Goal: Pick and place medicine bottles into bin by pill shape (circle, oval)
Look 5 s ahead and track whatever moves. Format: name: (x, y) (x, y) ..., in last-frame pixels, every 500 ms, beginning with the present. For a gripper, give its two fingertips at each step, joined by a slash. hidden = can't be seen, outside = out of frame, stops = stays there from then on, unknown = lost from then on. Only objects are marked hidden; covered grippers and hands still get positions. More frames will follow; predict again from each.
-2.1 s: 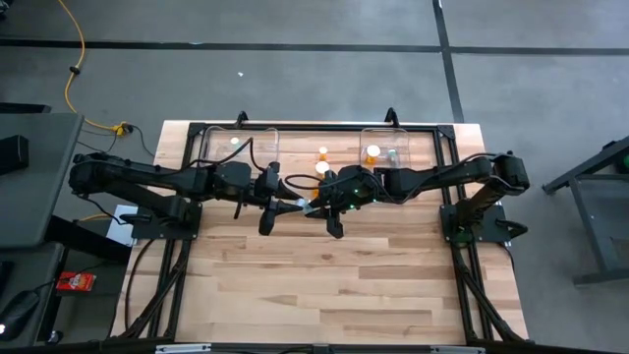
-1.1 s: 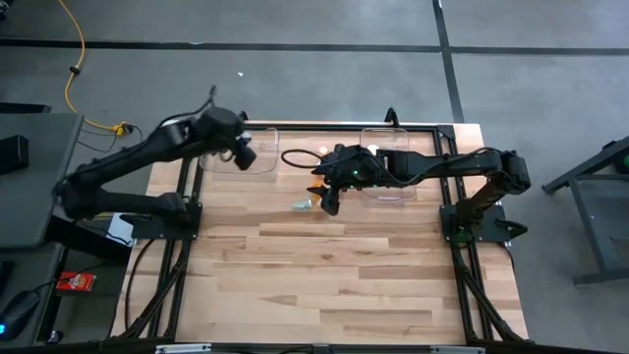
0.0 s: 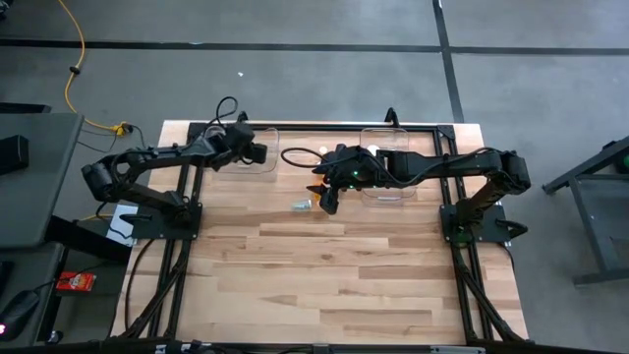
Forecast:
robot's left gripper: (245, 145)/(250, 146) (244, 144)/(251, 146) (244, 144)/(253, 147) (246, 116)/(255, 121) (267, 152)/(267, 163) (268, 161)/(267, 173) stops
robot's right gripper: (308, 188)/(312, 173) (307, 187)/(312, 172) (306, 187)/(312, 172) (321, 174)/(326, 159) (343, 177)/(347, 164) (343, 178)/(348, 166) (338, 188)/(340, 174) (341, 192)/(341, 179) (343, 190)/(344, 177) (342, 191)/(344, 179) (341, 189)/(342, 184)

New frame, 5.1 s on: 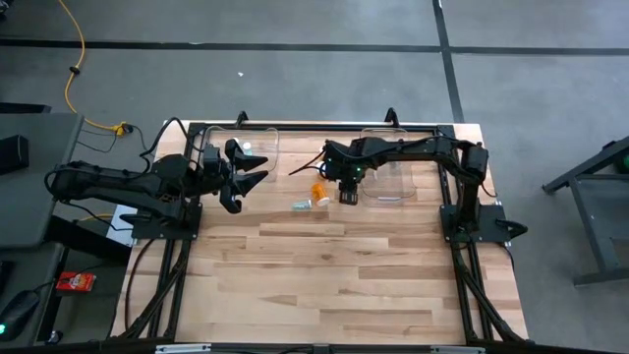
small clear white-capped bottle: hidden (343, 188) (335, 183) (355, 166) (371, 153) hidden hidden hidden hidden hidden hidden
robot's left gripper: (268, 160)/(268, 172) (270, 163)/(271, 175) (273, 171)/(272, 183) (273, 171)/(272, 184) (273, 172)/(273, 185) (273, 169)/(273, 181) stops
robot's right gripper: (342, 190)/(343, 185) (344, 191)/(345, 185) (337, 183)/(339, 177) (342, 179)/(344, 172) (383, 164)/(386, 159) (387, 168)/(392, 165) (386, 168)/(391, 165) (384, 170)/(392, 164) (369, 156)/(378, 149) (349, 180)/(351, 167) (349, 180)/(351, 168)

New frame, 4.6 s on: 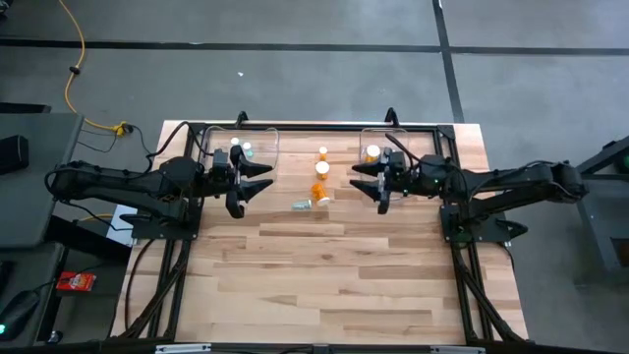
small teal medicine bottle: (302, 205) (302, 205) hidden hidden hidden (302, 205) (302, 205) (302, 205) hidden hidden (302, 184)
robot's left gripper: (273, 169)/(273, 181) (281, 172)/(283, 183) (305, 200)/(309, 210) (313, 198)/(315, 209) (311, 197)/(312, 208) (296, 201)/(296, 212) (296, 203)/(297, 213) (296, 205)/(296, 211) (294, 203)/(294, 209) (301, 185)/(303, 191) (303, 188)/(304, 194)
robot's right gripper: (349, 181)/(351, 168) (349, 180)/(351, 167) (349, 178)/(351, 166) (349, 180)/(351, 168) (349, 181)/(351, 169) (349, 181)/(352, 169) (349, 181)/(352, 169) (349, 181)/(352, 169) (349, 181)/(352, 170) (342, 190)/(345, 180) (321, 193)/(322, 183)

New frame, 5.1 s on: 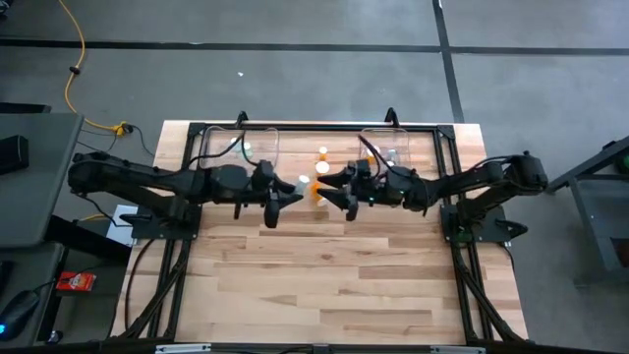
robot's right gripper: (317, 191)/(317, 181) (301, 190)/(303, 176) (299, 185)/(301, 172) (293, 188)/(294, 176) (292, 186)/(293, 176) (292, 184)/(293, 174) (292, 188)/(293, 174) (292, 184)/(293, 173) stops

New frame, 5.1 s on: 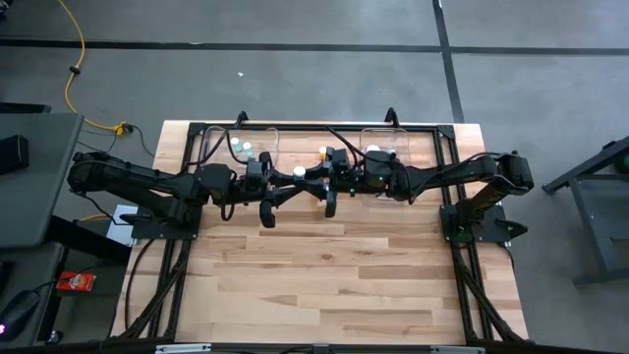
small teal medicine bottle: (299, 175) (303, 177) (305, 199) (305, 200) (305, 202) (304, 202) (304, 201) (304, 201) (252, 163) hidden hidden
robot's left gripper: (303, 180)/(304, 187) (281, 172)/(283, 185) (293, 188)/(295, 203) (305, 196)/(306, 212) (305, 197)/(306, 209) (305, 199)/(305, 211) (305, 200)/(305, 208) (304, 197)/(304, 204) (260, 159)/(262, 165) (237, 139)/(242, 142) (234, 152)/(239, 154)
robot's right gripper: (293, 183)/(293, 178) (297, 180)/(298, 175) (301, 205)/(301, 199) (304, 209)/(304, 203) (304, 211)/(304, 206) (303, 213)/(302, 207) (303, 213)/(303, 207) (304, 213)/(304, 203) (313, 189)/(317, 172) (315, 178)/(320, 162) (315, 175)/(321, 159)

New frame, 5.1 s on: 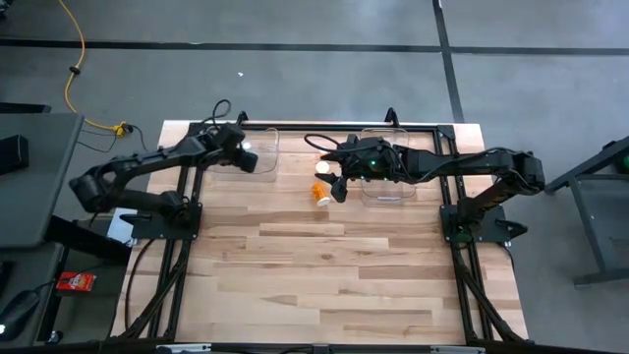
robot's left gripper: (236, 153)/(241, 155) (238, 154)/(243, 156) (236, 150)/(247, 154) (264, 129)/(270, 136) (270, 154)/(270, 165) stops

